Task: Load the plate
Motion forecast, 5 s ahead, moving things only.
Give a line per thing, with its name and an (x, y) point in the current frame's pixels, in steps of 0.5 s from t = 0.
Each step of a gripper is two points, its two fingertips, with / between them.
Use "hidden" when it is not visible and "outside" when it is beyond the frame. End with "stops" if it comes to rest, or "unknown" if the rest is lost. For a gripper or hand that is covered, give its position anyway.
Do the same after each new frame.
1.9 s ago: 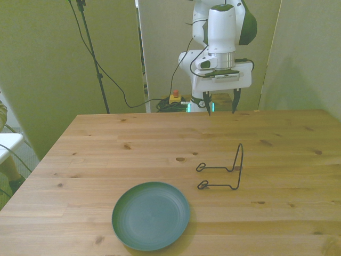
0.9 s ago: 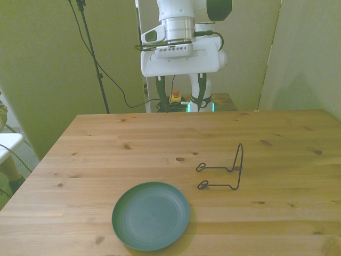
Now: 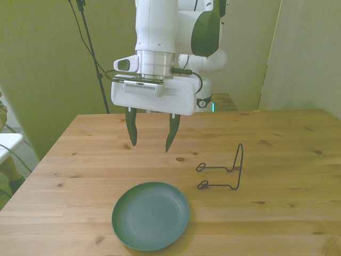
robot gripper: (134, 146)/(166, 153) (140, 165)/(173, 172) (147, 183)/(179, 191) (157, 188)/(189, 196) (158, 187)/(190, 195) (176, 197)/(208, 206) (171, 200)/(203, 211) (170, 209)/(201, 223) (167, 209)/(197, 224) (169, 213)/(191, 224) (175, 218)/(184, 222)

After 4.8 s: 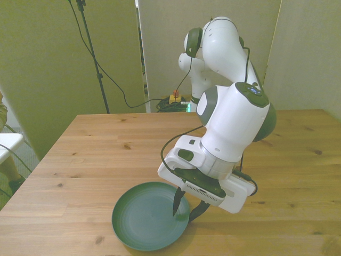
green plate: (151, 216) (147, 211) (150, 209) (161, 195) (171, 182) (180, 169) (190, 156) (207, 144) (214, 136) (217, 133) (220, 133)
robot gripper: (173, 217)/(187, 223) (177, 220)/(181, 221) (181, 219)/(183, 220) (192, 194)/(194, 195) (200, 175)/(203, 176) (208, 157)/(211, 157) (217, 138)/(220, 138) (230, 121)/(233, 120) (232, 110)/(235, 108) (233, 106)/(235, 104) (233, 106)/(235, 104)

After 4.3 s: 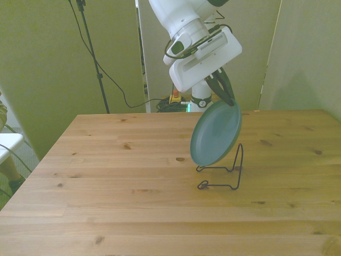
green plate: (216, 133) (218, 133) (221, 134) (224, 134) (227, 138) (229, 139) (229, 137) (228, 138) (225, 141) (224, 144) (226, 146)
robot gripper: (233, 106)/(235, 104) (233, 106)/(235, 104) (233, 106)/(235, 104) (233, 106)/(235, 103) (236, 110)/(237, 107) (237, 111)/(239, 109) (237, 110)/(238, 107) (236, 111)/(237, 108) (234, 113)/(236, 111) (233, 116)/(235, 114) (234, 118)/(235, 115)

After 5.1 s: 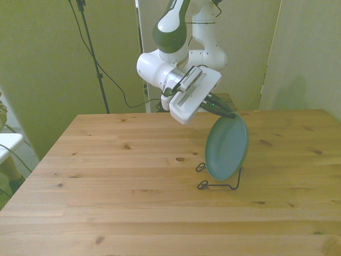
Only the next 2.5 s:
green plate: (226, 146) (226, 149) (226, 151) (226, 153) (226, 154) (225, 156)
robot gripper: (234, 118)/(235, 116) (234, 120)/(235, 118) (233, 122)/(235, 120) (232, 119)/(237, 113) (230, 112)/(241, 101) (229, 107)/(244, 91)

